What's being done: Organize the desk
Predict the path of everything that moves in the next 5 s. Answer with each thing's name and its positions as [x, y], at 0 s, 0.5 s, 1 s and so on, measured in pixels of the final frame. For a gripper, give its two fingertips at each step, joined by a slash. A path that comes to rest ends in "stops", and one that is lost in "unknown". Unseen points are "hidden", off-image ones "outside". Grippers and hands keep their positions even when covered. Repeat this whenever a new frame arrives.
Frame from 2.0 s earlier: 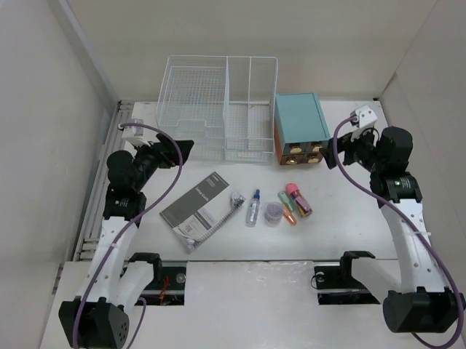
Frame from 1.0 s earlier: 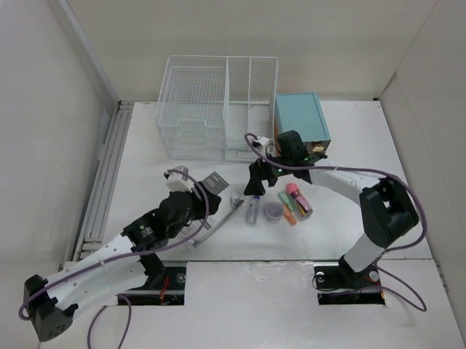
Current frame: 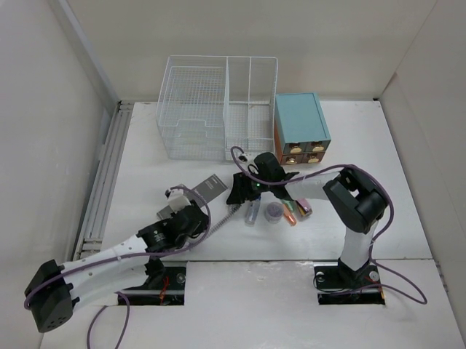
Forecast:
grey and white setup guide booklet: [201, 213] [206, 208] [211, 204] [216, 203] [220, 203] [223, 206] [227, 210] [229, 214] [233, 217] [237, 220] [241, 220]
robot's left gripper: [202, 218]/[207, 216] [202, 221]/[214, 216] [193, 208]/[215, 200] [187, 179]/[214, 174] [180, 162]/[202, 161] [208, 165]/[218, 172] [217, 173]/[222, 178] [229, 175]/[231, 179] [242, 179]/[243, 181] [239, 186]/[241, 190] [246, 190]/[247, 192]
robot's right gripper: [227, 202]/[235, 199] [230, 203]/[230, 203] [242, 186]/[242, 186] [244, 180]/[244, 180] [247, 177]/[247, 177] [248, 180]/[248, 180] [249, 182]/[249, 182] [251, 184]/[251, 184] [257, 186]/[257, 186] [257, 184]/[257, 184] [264, 191]/[259, 174]

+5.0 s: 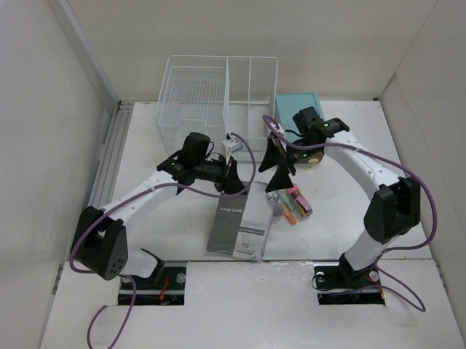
grey and white setup guide booklet: [242, 220] [248, 150] [263, 122] [260, 106] [266, 96] [266, 90] [263, 87] [263, 91] [262, 96] [261, 100] [260, 105]
robot's left gripper: [246, 190]/[247, 191] [239, 117]/[242, 119] [260, 96]/[264, 96] [254, 80]/[257, 81] [260, 64]/[264, 65] [260, 68]/[264, 69] [253, 62]/[257, 62] [256, 71]/[259, 71] [259, 77]/[262, 76] [257, 76]/[260, 75] [257, 84]/[260, 83]
robot's right gripper: [265, 189]/[259, 171] [311, 148]/[319, 128] [325, 143]/[334, 134] [332, 142]/[336, 139] [336, 142]/[340, 139] [335, 143]/[338, 140] [333, 144]/[337, 141] stops

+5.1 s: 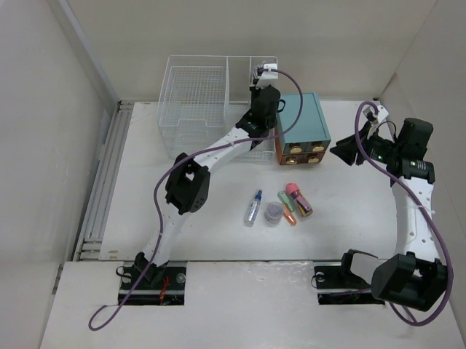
clear drawer with gold knob: [295, 146] [295, 146] [295, 146] [295, 146] [295, 146] [295, 146] [295, 147] [297, 154] [299, 161] stops
robot's left gripper: [256, 86]/[260, 86] [248, 71]/[278, 69] [221, 143]/[244, 144] [232, 197]/[254, 199] [236, 201]/[259, 203] [238, 206]/[262, 210] [252, 209]/[276, 215] [266, 207]/[291, 216] [269, 211]/[293, 222] [264, 209]/[289, 218] [260, 204]/[281, 210]
robot's right gripper: [330, 148]/[336, 142] [328, 153]/[343, 140] [327, 136]/[332, 133] [291, 170]/[299, 171] [286, 157]/[295, 161] [288, 148]/[296, 153] [292, 152]/[298, 155] [295, 169]/[301, 172] [292, 175]/[302, 179] [292, 178]/[302, 181] [299, 172]/[308, 175]

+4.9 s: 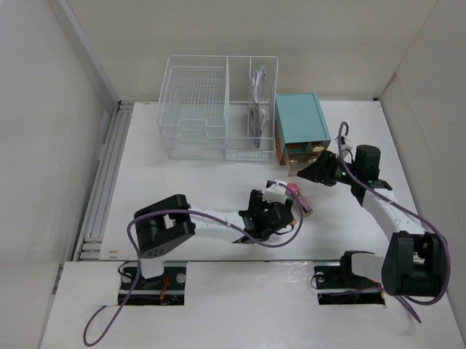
robot's left gripper: [261, 204]/[282, 211] [264, 205]/[279, 210] [276, 163]/[294, 167] [289, 138]/[306, 143] [296, 143]/[311, 148] [295, 145]/[311, 151] [294, 146]/[309, 152] [289, 145]/[311, 153] [302, 172]/[305, 174] [293, 183]/[301, 186] [288, 171]/[296, 174]
robot's right gripper: [298, 173]/[307, 175] [302, 170]/[311, 172] [335, 147]/[335, 147] [345, 149]/[345, 149] [344, 154]/[344, 154] [344, 155]/[344, 155] [345, 156]/[345, 156] [343, 156]/[345, 156] [330, 161]/[337, 166] [313, 152]/[320, 158] [311, 147]/[318, 155]

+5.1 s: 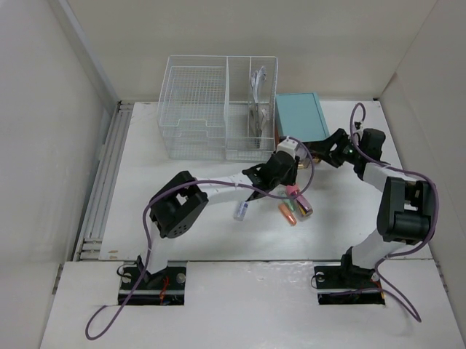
clear drawer with gold knob: [298, 156] [296, 148] [295, 146] [295, 146] [295, 146] [295, 146] [295, 146] [295, 146] hidden hidden hidden
clear drawer with gold knob: [317, 145] [317, 145] [317, 147] [321, 156] [322, 160] [322, 160] [322, 160] hidden hidden [322, 160] [322, 160]
robot's left gripper: [288, 170]/[296, 173] [283, 159]/[292, 160] [280, 152]/[288, 153] [279, 151]/[288, 153] [279, 150]/[288, 152] [274, 160]/[284, 163] [271, 167]/[277, 168] [222, 200]/[243, 200] stops
robot's right gripper: [311, 147]/[317, 155] [310, 146]/[314, 151] [314, 155]/[318, 159] [316, 168]/[321, 172] [313, 177]/[322, 183] [313, 179]/[321, 184] [305, 167]/[309, 164] [285, 189]/[295, 179] [290, 196]/[301, 186] [292, 199]/[300, 191] [291, 202]/[299, 193]

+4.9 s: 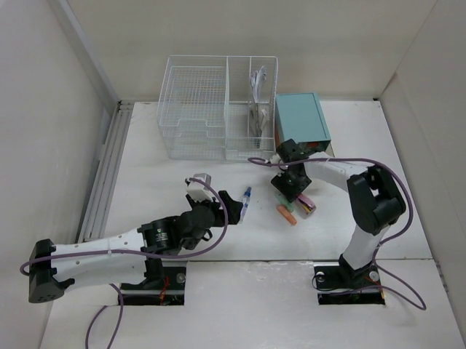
pink-capped tube of pens: [301, 199] [301, 198] [312, 150] [325, 146] [324, 153] [323, 159] [322, 162] [320, 162] [320, 161] hidden hidden
clear drawer with gold knob: [322, 160] [322, 160] [322, 160] [322, 160] [322, 163] [323, 166] [323, 168] [323, 167] [322, 161] [318, 147] [317, 145]
robot's left gripper: [220, 203]/[241, 203] [221, 203]/[242, 204] [228, 205]/[250, 207] [244, 205]/[266, 210] [264, 203]/[286, 209] [287, 198]/[308, 207] [290, 197]/[311, 206] [314, 198]/[319, 200] [316, 179]/[320, 181] [311, 157]/[314, 157] [310, 156]/[313, 156]
robot's right gripper: [290, 201]/[299, 192] [291, 199]/[298, 192] [295, 147]/[305, 140] [316, 137]/[327, 133] [316, 149]/[326, 145] [316, 153]/[326, 149] [314, 152]/[329, 146] [350, 138]/[350, 138] [358, 139]/[358, 139] [355, 144]/[355, 144] [345, 156]/[348, 155]

